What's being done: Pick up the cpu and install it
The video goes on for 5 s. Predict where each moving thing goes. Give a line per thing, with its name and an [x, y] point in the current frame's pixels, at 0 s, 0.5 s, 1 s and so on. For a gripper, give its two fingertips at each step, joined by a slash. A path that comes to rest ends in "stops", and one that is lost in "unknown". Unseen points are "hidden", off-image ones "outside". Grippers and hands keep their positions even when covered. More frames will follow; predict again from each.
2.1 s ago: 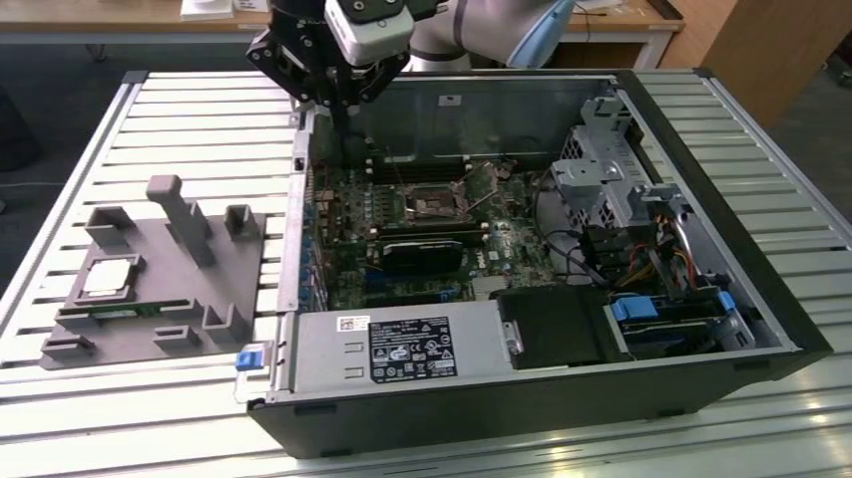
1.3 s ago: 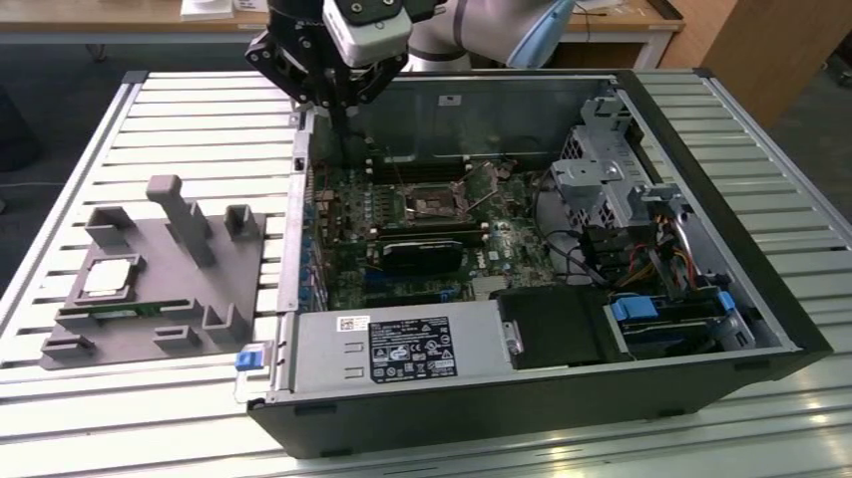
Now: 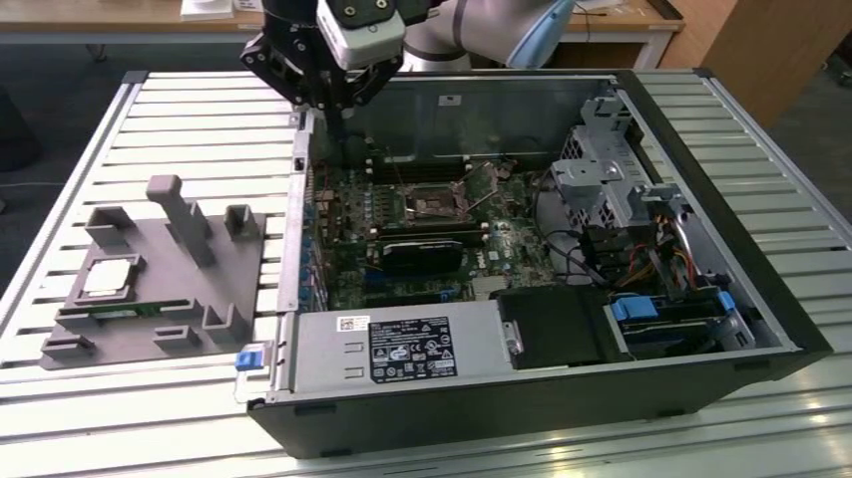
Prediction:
gripper: [341, 169]/[340, 169] [340, 170]/[338, 170] [337, 171]/[336, 171] [334, 171]/[333, 172] [331, 172]/[329, 172] [328, 173]/[327, 173] [326, 174]/[325, 174] [325, 175]/[323, 175] [322, 176]/[321, 176] [316, 177]/[315, 177] [310, 178]/[308, 178]

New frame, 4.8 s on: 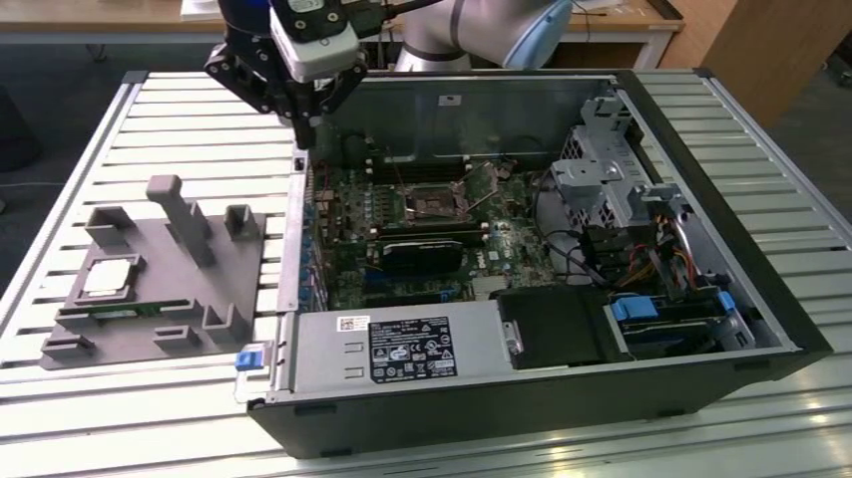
gripper: [312, 178]/[311, 178] [306, 178]/[304, 178] [299, 179]/[298, 179] [294, 180]/[292, 180] [287, 181]/[285, 181] [280, 181]/[279, 181] [271, 181]/[270, 181] [266, 182]/[264, 182] stops

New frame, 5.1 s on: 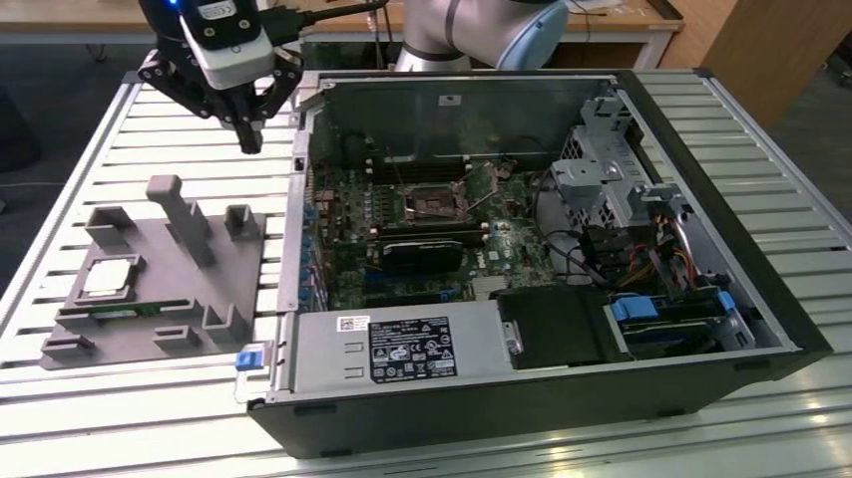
gripper: [261, 183]/[259, 183] [259, 184]/[258, 184] [258, 184]/[256, 184] [256, 185]/[255, 185] [254, 185]/[253, 186] [252, 186]/[251, 186] [251, 187]/[249, 187] [249, 187]/[248, 187] stops

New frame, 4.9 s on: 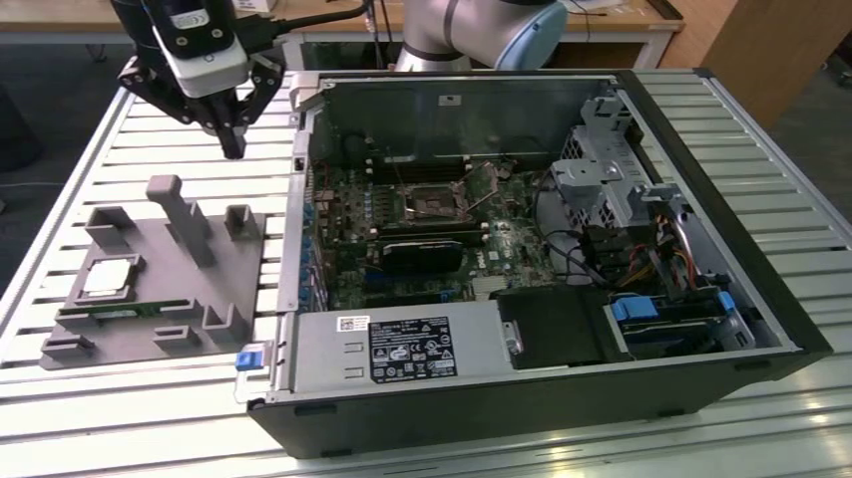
gripper: [244, 189]/[243, 189] [242, 189]/[241, 189] [241, 190]/[239, 190] [239, 191]/[237, 191] [237, 191]/[235, 191] [235, 192]/[233, 192] [233, 192]/[231, 192] [231, 193]/[230, 193] stops

